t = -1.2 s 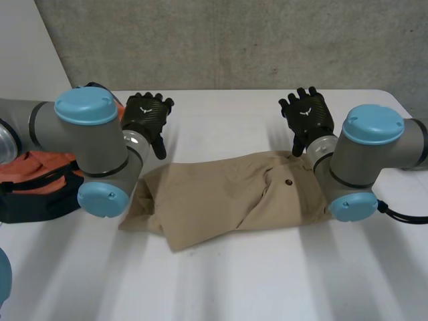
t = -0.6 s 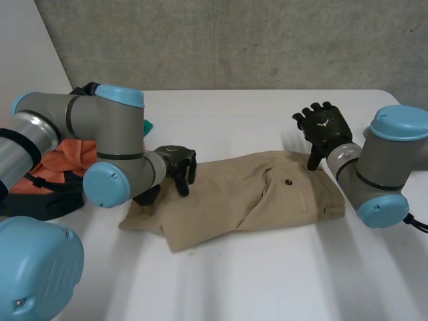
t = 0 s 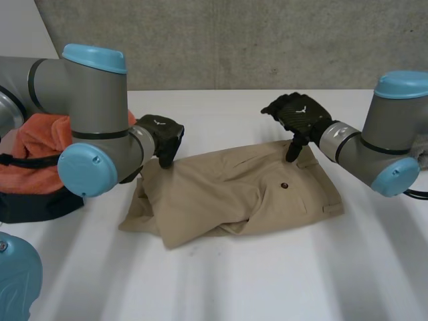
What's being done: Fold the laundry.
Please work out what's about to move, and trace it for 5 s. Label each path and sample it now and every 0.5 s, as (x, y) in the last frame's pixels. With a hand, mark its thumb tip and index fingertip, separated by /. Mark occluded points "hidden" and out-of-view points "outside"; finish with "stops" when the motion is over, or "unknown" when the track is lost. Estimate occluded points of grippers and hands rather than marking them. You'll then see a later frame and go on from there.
khaki shorts: (232, 192) (234, 165) (248, 79) (246, 117) (251, 129) (252, 135) (237, 126) (215, 119) (217, 101) (218, 56) (231, 155)
left robot hand: (165, 166)/(173, 156) (159, 135)/(160, 124) (149, 65)/(133, 38) (181, 151)/(187, 112) (172, 153)/(180, 128) (175, 178)/(186, 128) (171, 151)/(171, 110) (119, 72)/(115, 45) (128, 90)/(134, 63) outside (151, 185)/(162, 159)
right robot hand: (290, 160)/(262, 112) (284, 119)/(274, 105) (286, 35)/(280, 16) (267, 83)/(253, 57) (278, 87)/(266, 65) (279, 95)/(268, 71) (281, 89)/(273, 66) (310, 90)/(303, 72) (310, 74)/(302, 57) (309, 45)/(302, 31) (306, 184)/(288, 166)

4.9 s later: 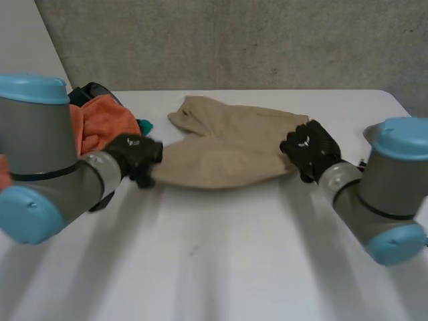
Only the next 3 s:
khaki shorts: (233, 142) (225, 205) (223, 217) (221, 216) (217, 215) (219, 208) (224, 217)
left robot hand: (151, 184)/(158, 162) (149, 191)/(176, 147) (170, 172)/(193, 142) (151, 183)/(165, 167) (134, 184)/(153, 138) (167, 287)/(188, 228) (160, 296)/(182, 264)
right robot hand: (303, 175)/(286, 156) (317, 221)/(297, 204) (318, 226)/(298, 208) (310, 229)/(291, 211) (294, 219)/(274, 198) (294, 192)/(285, 177) (328, 256)/(303, 238)

